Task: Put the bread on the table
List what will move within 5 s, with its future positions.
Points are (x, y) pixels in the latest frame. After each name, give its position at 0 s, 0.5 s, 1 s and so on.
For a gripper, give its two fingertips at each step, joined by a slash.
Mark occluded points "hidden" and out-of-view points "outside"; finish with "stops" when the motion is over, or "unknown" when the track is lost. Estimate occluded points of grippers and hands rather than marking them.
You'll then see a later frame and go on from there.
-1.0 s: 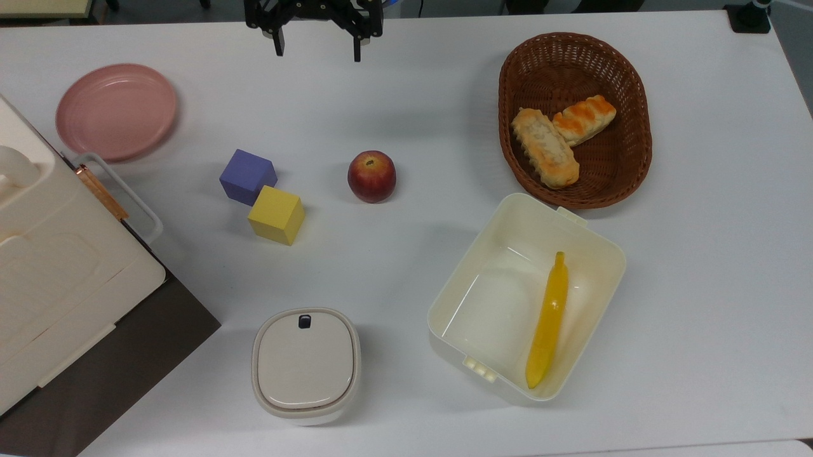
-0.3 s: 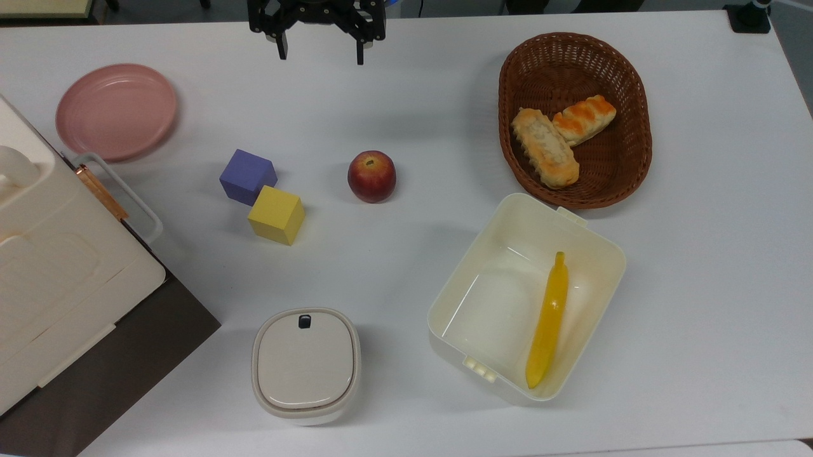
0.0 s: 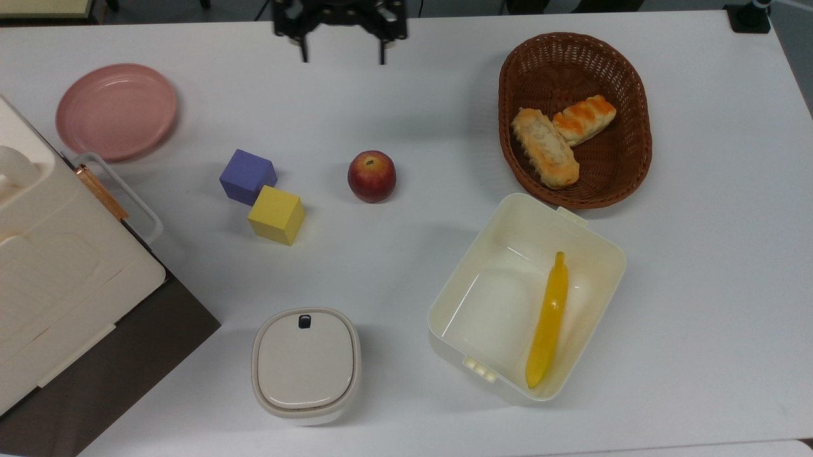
long striped bread roll: (546, 149) (546, 149) (546, 149) (546, 149) (546, 149) (544, 149) (544, 149) (551, 134) (528, 132) (442, 160) (445, 196)
gripper: (307, 55)/(377, 59) (411, 77)/(477, 72) (507, 116)/(566, 106) (544, 140)/(595, 127) (537, 152)/(581, 142) (532, 160)/(566, 151) (543, 159)/(560, 154) (552, 146)/(569, 141) (536, 135)/(555, 131) (437, 146)/(459, 143) (351, 144)/(412, 142)

